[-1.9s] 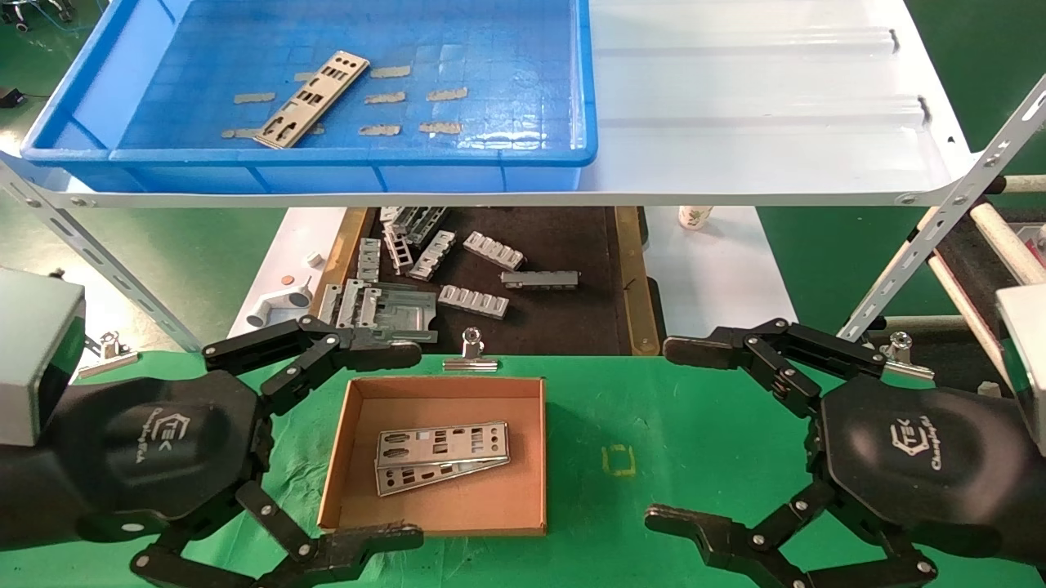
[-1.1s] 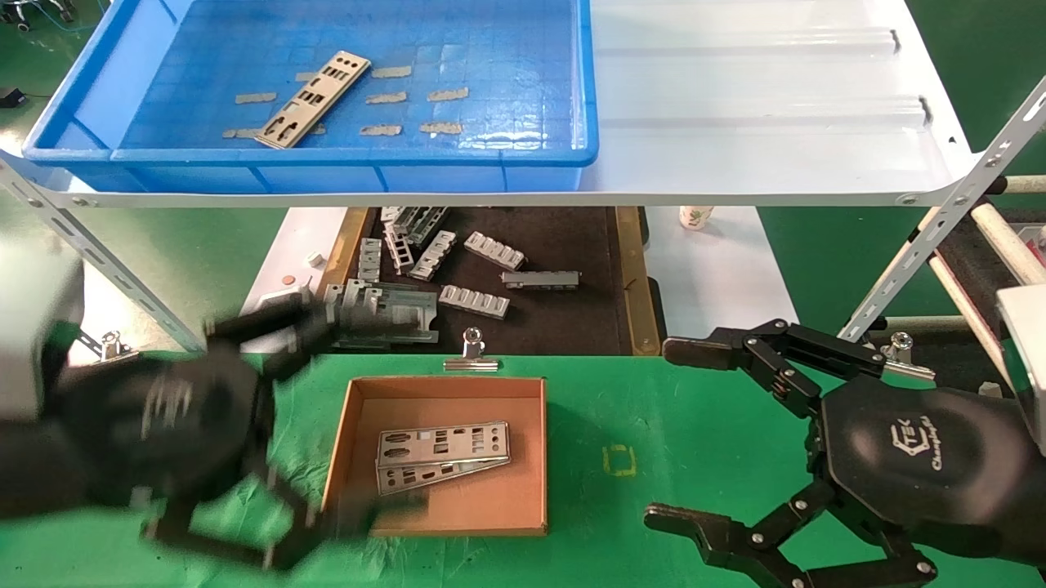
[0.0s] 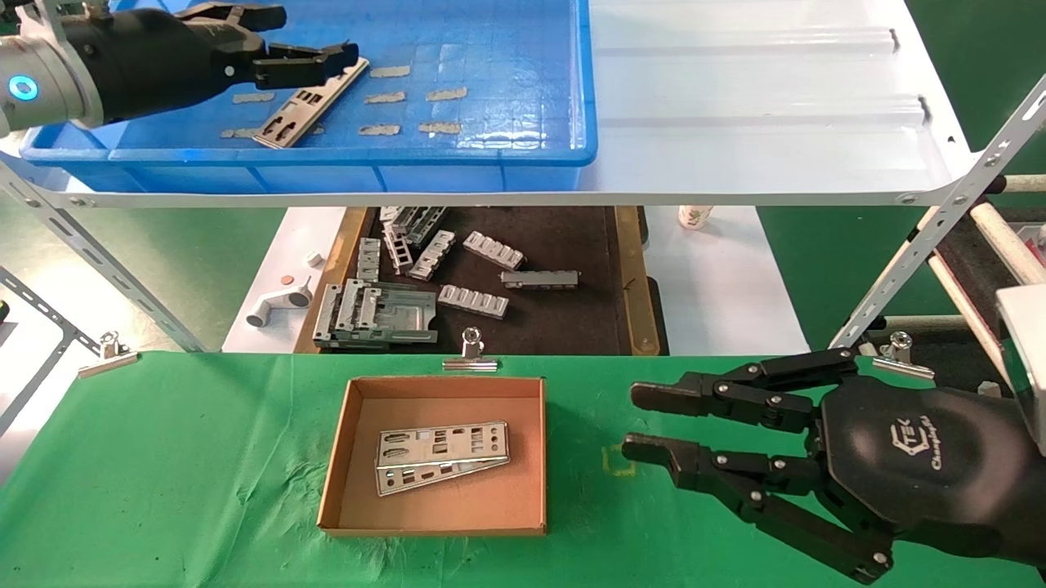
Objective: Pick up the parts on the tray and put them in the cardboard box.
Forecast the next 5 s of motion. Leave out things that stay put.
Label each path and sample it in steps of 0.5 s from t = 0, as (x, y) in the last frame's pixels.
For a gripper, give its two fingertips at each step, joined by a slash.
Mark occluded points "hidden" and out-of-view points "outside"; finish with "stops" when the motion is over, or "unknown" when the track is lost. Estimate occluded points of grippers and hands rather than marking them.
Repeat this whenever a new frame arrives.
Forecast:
silver metal I/O shield plate: (312, 100) (312, 100) (314, 99) (316, 98) (316, 91) (313, 55) (363, 123) (418, 228) (440, 377) (453, 459) (451, 443)
left black gripper: (284, 16)/(356, 54) (293, 59)/(360, 103) (301, 64)/(355, 99) (309, 69)/(350, 96) (314, 66)/(346, 86) (308, 30)/(342, 50) (370, 96)/(385, 131) (437, 201)/(432, 250) (456, 354)/(450, 400) (469, 439)/(463, 482) (468, 424)/(464, 465)

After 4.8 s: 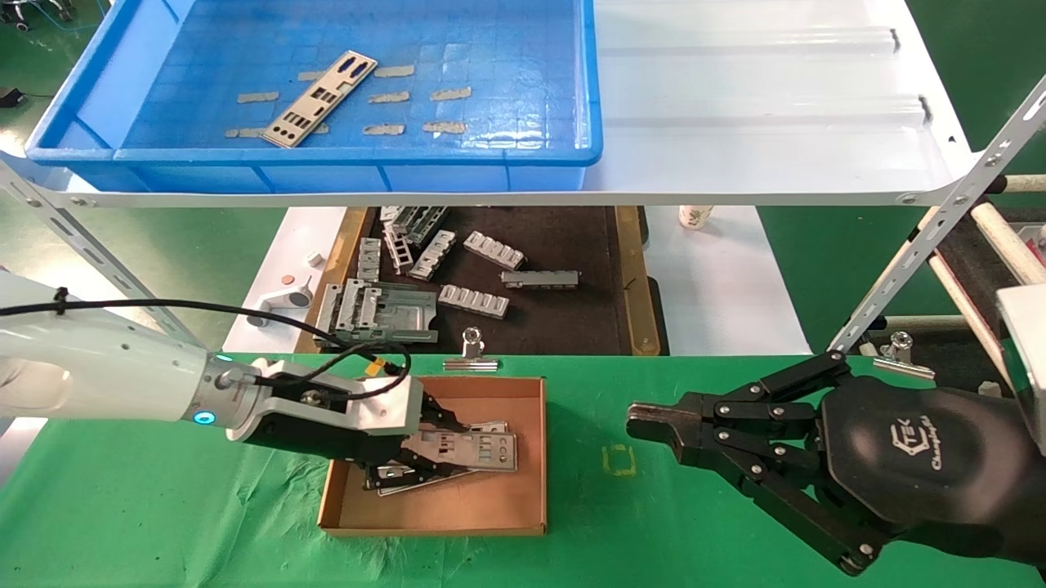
left black gripper: (471, 430)/(466, 470) (464, 416)/(462, 457) (468, 396)/(469, 453) (474, 374)/(479, 452) (481, 352)/(488, 451) (466, 347)/(474, 469) (446, 345)/(453, 492) (427, 343)/(431, 514) (418, 358)/(417, 549) (420, 354)/(421, 537) (420, 353)/(422, 534)
right black gripper: (629, 413)/(628, 426) (629, 413)/(628, 426) (630, 410)/(626, 430) (630, 405)/(625, 435) (631, 401)/(623, 440) (641, 386)/(630, 463) (653, 368)/(638, 490) (665, 350)/(647, 518) stops

